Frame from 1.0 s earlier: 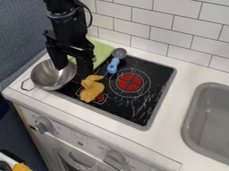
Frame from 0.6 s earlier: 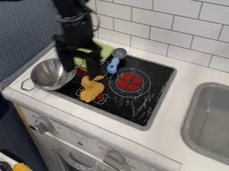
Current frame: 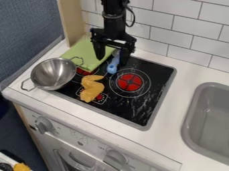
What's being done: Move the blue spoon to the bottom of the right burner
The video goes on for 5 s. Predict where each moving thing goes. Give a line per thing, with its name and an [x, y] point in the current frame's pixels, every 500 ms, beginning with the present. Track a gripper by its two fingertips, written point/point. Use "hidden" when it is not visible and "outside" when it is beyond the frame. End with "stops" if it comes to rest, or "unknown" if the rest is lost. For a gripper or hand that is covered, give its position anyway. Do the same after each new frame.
blue-handled spoon: [117, 60] [117, 60] [118, 51] [119, 75] [115, 92] [111, 104] stops
black robot gripper: [100, 59]/[123, 65] [104, 68]/[122, 73] [108, 63]/[121, 65] [108, 87]/[123, 90] [103, 104]/[118, 110] [96, 113]/[112, 122] [91, 99]/[114, 111] [89, 94]/[115, 107] stops

